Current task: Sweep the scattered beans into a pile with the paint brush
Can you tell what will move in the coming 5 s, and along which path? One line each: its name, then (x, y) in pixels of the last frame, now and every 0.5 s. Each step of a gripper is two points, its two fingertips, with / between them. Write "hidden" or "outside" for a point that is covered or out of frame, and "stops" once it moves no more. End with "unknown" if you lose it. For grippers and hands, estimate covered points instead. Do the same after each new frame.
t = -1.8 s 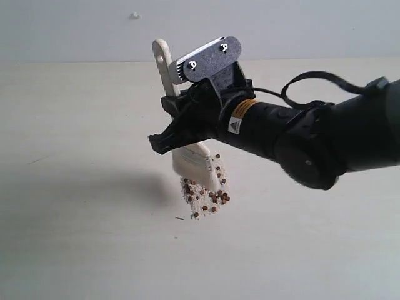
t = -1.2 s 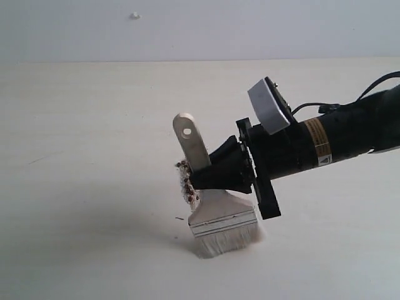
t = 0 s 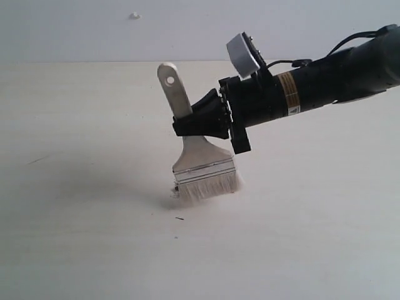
wooden paint brush: (199, 147) (218, 141) (238, 135) (258, 129) (218, 124) (192, 122) (209, 122) (213, 130) (206, 127) (219, 108) (204, 94)
brown beans and white grains: (201, 174) (201, 174) (201, 174) (201, 174) (201, 174) (201, 174) (201, 174) (195, 176) (190, 176) stops
robot's right gripper: (174, 127)/(174, 122) (206, 38)/(210, 35) (275, 53)/(283, 50) (265, 108)/(272, 106) (213, 108)/(219, 106) (191, 104)/(198, 102) (208, 90)/(214, 89) (208, 116)/(214, 114) (197, 105)/(204, 104) (202, 73)/(208, 71) (215, 65)/(221, 61)

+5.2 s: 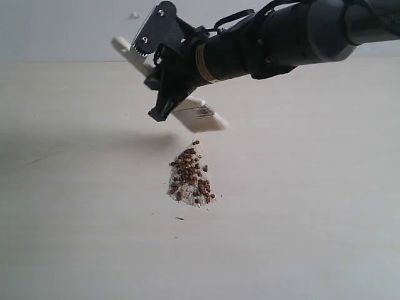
wooden paint brush: (176, 93) (167, 85) (196, 95) (193, 97) (191, 99) (216, 83) (242, 68) (339, 42) (329, 104) (284, 183) (271, 202)
robot's right gripper: (149, 82)/(152, 77) (147, 76)/(148, 70) (178, 84)/(179, 79) (174, 111)/(174, 106) (171, 85)/(172, 81) (202, 43)/(205, 41) (220, 29)/(225, 31) (332, 7)/(338, 7) (338, 88)/(345, 88) (261, 151)/(265, 154) (250, 168)/(254, 171)

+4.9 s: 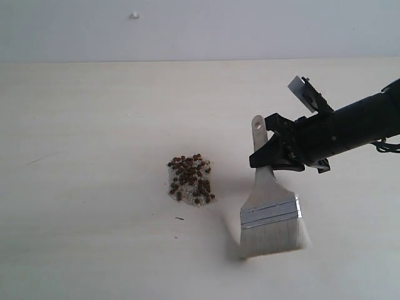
wooden paint brush: (271, 201) (269, 206) (271, 207) (269, 214) stops
robot's right gripper: (251, 164)/(254, 166) (250, 169)/(254, 172) (247, 160)/(263, 170) (272, 124)/(285, 128) (368, 87)/(369, 87) outside outside outside outside outside outside

